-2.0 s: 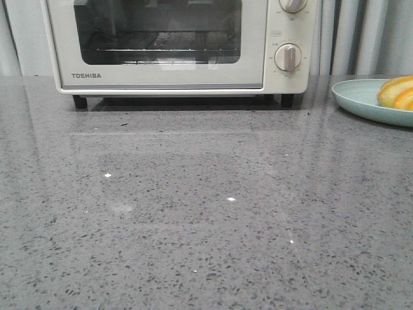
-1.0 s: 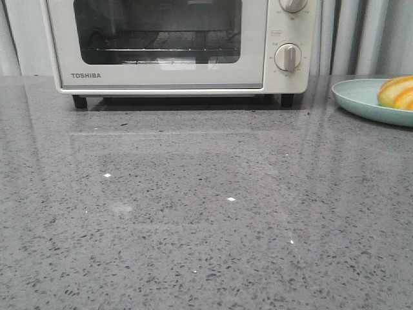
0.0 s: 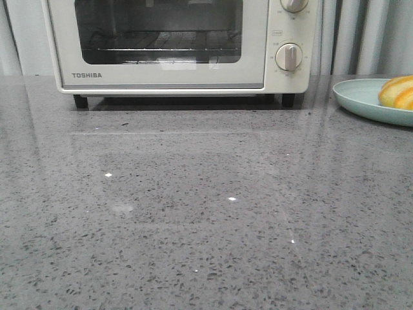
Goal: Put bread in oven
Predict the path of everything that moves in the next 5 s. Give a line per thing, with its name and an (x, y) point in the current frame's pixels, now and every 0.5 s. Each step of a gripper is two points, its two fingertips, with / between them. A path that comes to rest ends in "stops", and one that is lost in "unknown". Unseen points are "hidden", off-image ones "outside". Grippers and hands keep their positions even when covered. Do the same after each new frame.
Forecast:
toaster oven door with glass window: (158, 41) (158, 41) (158, 41) (158, 41) (157, 41) (154, 51) (151, 95) (150, 112) stops
golden croissant bread: (399, 93) (399, 93) (399, 93) (399, 93) (399, 93) (399, 93) (399, 93) (399, 93) (401, 81) (403, 62) (405, 50)

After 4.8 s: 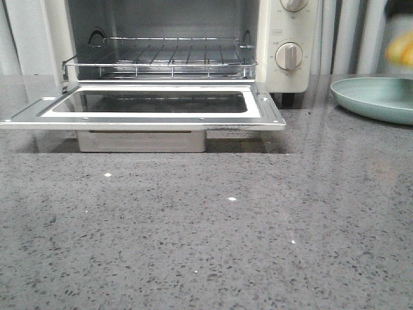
golden croissant bread: (405, 50) hidden hidden (134, 10) (171, 36) (175, 38) (178, 40) stops
right gripper: outside outside outside (162, 31)/(132, 21) (191, 59)/(164, 49) outside outside outside outside outside outside

